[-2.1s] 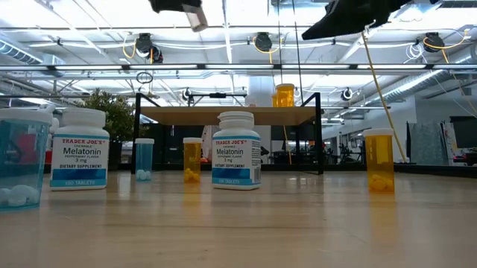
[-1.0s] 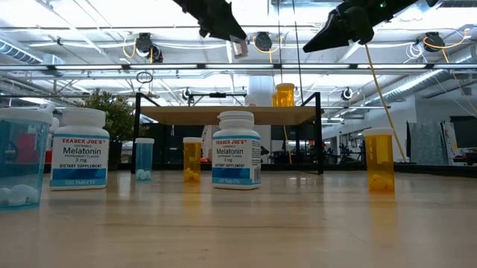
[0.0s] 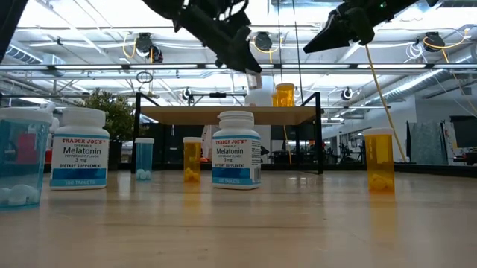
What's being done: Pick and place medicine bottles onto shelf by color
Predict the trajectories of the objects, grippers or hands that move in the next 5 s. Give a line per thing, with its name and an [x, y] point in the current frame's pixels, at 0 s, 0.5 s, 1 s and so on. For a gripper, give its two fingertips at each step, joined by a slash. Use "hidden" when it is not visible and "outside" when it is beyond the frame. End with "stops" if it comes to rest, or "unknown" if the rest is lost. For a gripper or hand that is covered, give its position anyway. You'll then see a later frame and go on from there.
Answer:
translucent white pill bottle: [253, 78] [255, 91] [252, 95] stops
robot's left gripper: [256, 73]/[260, 70] [257, 86]/[261, 84] [255, 91]/[259, 89] [258, 89]/[260, 88] [257, 91]/[257, 91] [259, 95]/[260, 95] [258, 96]/[260, 95] [260, 91]/[262, 90] [248, 48]/[254, 45] [218, 17]/[221, 10] outside
robot's right gripper: [304, 51]/[304, 51] [304, 51]/[304, 51] [304, 51]/[304, 51] [304, 51]/[304, 51] [304, 50]/[304, 50] [304, 50]/[304, 50] [304, 50]/[304, 50] [304, 50]/[304, 50] [304, 50]/[304, 50] [304, 50]/[304, 50] [306, 59]/[306, 61]

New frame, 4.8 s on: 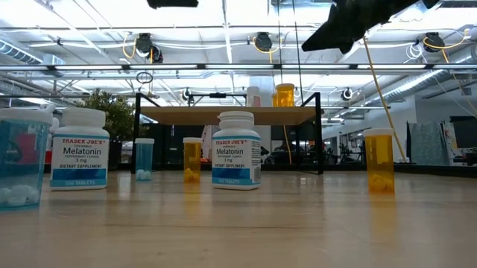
robot's left gripper: [197, 4]/outside [184, 1]/outside [184, 3]/outside [190, 8]/outside [193, 5]/outside stops
robot's right gripper: [303, 48]/[303, 48] [335, 73]/[331, 80] [389, 56]/[372, 71] [424, 39]/[402, 56] [427, 100]/[410, 109] [411, 129]/[394, 135] [405, 168]/[388, 170] [403, 190]/[385, 189] [402, 193]/[384, 192] [402, 194]/[383, 193] [393, 191]/[374, 189]

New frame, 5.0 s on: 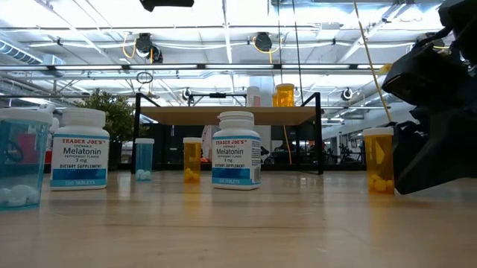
orange pill bottle with white cap: [379, 162] [370, 161] [367, 159] [347, 140] [300, 95] [257, 59] [249, 59] [249, 59] [249, 60] [248, 58] [247, 56]
robot's left gripper: [193, 4]/outside [194, 1]/outside [194, 1]/outside [195, 0]/outside outside outside outside [225, 17]/[227, 10] [242, 30]/[246, 16] [246, 40]/[251, 27] [252, 46]/[256, 38]
robot's right gripper: [393, 191]/[374, 189] [373, 189]/[358, 186] [369, 188]/[359, 186] [354, 169]/[345, 168] [295, 115]/[292, 118] [248, 72]/[249, 76] [248, 77]/[250, 80] [250, 79]/[251, 82] [247, 76]/[249, 79] [247, 76]/[249, 79] [245, 73]/[246, 76]

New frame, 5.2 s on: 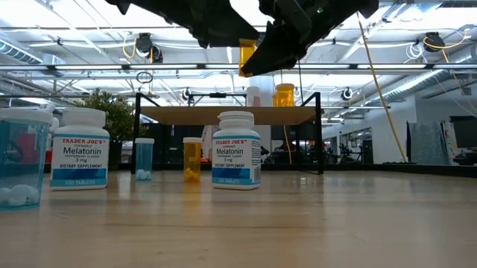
orange pill bottle with white cap: [247, 56] [247, 56] [247, 56] [247, 56] [243, 48] [235, 42] [225, 47] [216, 51] [217, 70] [225, 93] [226, 98]
robot's left gripper: [253, 42]/[257, 35] [254, 41]/[256, 35] [254, 41]/[256, 36] [254, 41]/[256, 36] [253, 38]/[255, 33] [238, 21]/[240, 16] [221, 30]/[223, 26] [212, 35]/[215, 31] [220, 63]/[224, 61] [229, 88]/[233, 86] [229, 92]/[234, 90]
robot's right gripper: [245, 73]/[246, 76] [245, 73]/[246, 76] [245, 73]/[246, 76] [245, 72]/[246, 76] [258, 67]/[260, 74] [306, 58]/[304, 68] [318, 58]/[313, 66] [312, 63]/[311, 65] [307, 58]/[306, 58] stops

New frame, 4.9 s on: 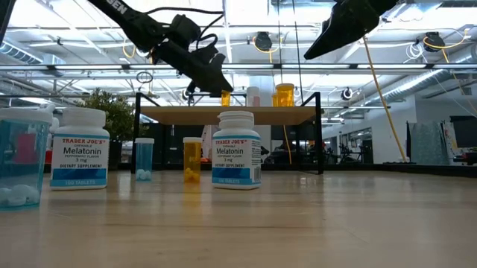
robot's left gripper: [229, 92]/[233, 89] [230, 94]/[235, 92] [230, 96]/[235, 94] [229, 97]/[234, 96] [228, 99]/[235, 97] [221, 76]/[230, 72] [213, 44]/[218, 37] [204, 37]/[206, 27] [193, 54]/[191, 44] [179, 93]/[177, 86] [188, 123]/[188, 120]
robot's right gripper: [308, 58]/[306, 58] [308, 58]/[306, 58] [308, 58]/[306, 58] [308, 58]/[306, 58] [308, 58]/[306, 58] [308, 58]/[306, 58] [304, 53]/[304, 56] [302, 35]/[300, 45] [306, 28]/[300, 40] [308, 31]/[302, 42] [308, 55]/[301, 65]

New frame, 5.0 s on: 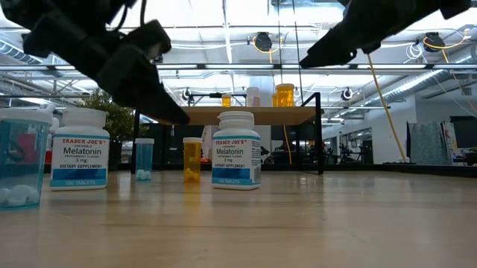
orange pill bottle with white cap: [192, 160] [192, 160] [192, 160] [192, 160] [192, 160] [192, 160] [192, 160] [192, 153] [192, 119] [181, 76] [171, 47]
robot's left gripper: [188, 123]/[188, 120] [197, 138]/[197, 137] [199, 136]/[200, 136] [199, 140]/[200, 140] [199, 140]/[200, 140] [199, 140]/[200, 140] [199, 140]/[200, 140] [199, 140]/[199, 140] [201, 113]/[202, 110] [183, 59]/[181, 52] [172, 30]/[170, 21]

